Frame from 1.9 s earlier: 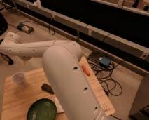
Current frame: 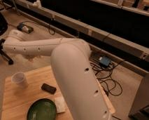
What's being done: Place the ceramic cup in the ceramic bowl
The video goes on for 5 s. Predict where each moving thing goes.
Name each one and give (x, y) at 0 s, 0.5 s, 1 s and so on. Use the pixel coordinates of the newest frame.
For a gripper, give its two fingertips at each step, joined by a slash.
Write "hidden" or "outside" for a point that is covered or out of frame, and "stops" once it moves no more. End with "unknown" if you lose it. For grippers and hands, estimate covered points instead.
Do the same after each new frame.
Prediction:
robot's right gripper: (33, 63)/(43, 58) (42, 59)/(46, 58) (42, 65)/(53, 61) (30, 67)/(47, 61) (20, 70)/(39, 66) (18, 69)/(34, 66) (22, 70)/(38, 68) (21, 73)/(37, 70) (13, 75)/(29, 71) (12, 77)/(29, 73) (15, 79)/(32, 75)

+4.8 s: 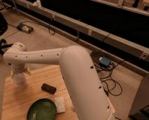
translucent plastic cup: (20, 80) (20, 80) (19, 80) (16, 81) (13, 81) (10, 83) (12, 87) (13, 90) (15, 92) (16, 94) (20, 97)
robot's right gripper: (14, 79)/(31, 75) (15, 79)/(32, 76) (19, 80)/(32, 77) (23, 79)/(26, 79) (19, 79)/(20, 79) (17, 81)/(18, 80) (20, 86)/(22, 86) (20, 87)/(22, 86) (22, 89)/(24, 88) (24, 90)/(26, 90) (27, 92)/(28, 92)

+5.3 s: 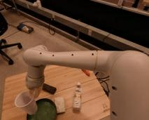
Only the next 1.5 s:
translucent plastic cup: (26, 102) (27, 105) (29, 106) (30, 107)
robot's right gripper: (33, 97)/(35, 96) (34, 103)/(41, 101) (34, 104)/(43, 101) (35, 105)/(44, 102)

